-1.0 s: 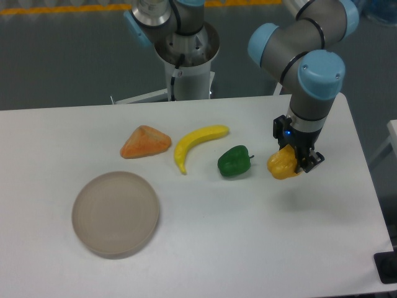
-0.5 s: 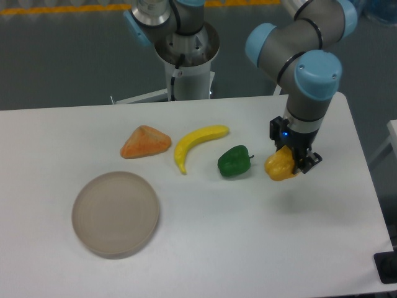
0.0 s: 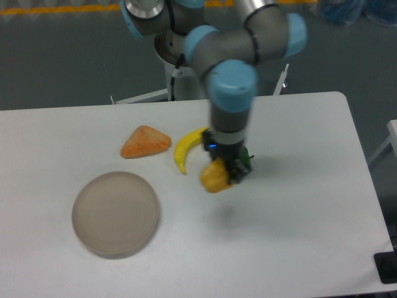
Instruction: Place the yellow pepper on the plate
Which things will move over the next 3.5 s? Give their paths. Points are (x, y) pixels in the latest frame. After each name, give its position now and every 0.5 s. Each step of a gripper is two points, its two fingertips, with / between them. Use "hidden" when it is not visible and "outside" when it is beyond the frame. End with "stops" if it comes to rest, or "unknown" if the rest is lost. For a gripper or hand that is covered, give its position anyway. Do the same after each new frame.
yellow bell pepper: (218, 176) (145, 189) (116, 199) (112, 210) stops
gripper: (231, 176)/(225, 170) (157, 189)/(152, 183) (124, 199)/(118, 192) (124, 217)/(105, 193) (153, 214)/(130, 192) (240, 202)/(212, 180) (295, 178)/(271, 153) (304, 174)/(279, 149)

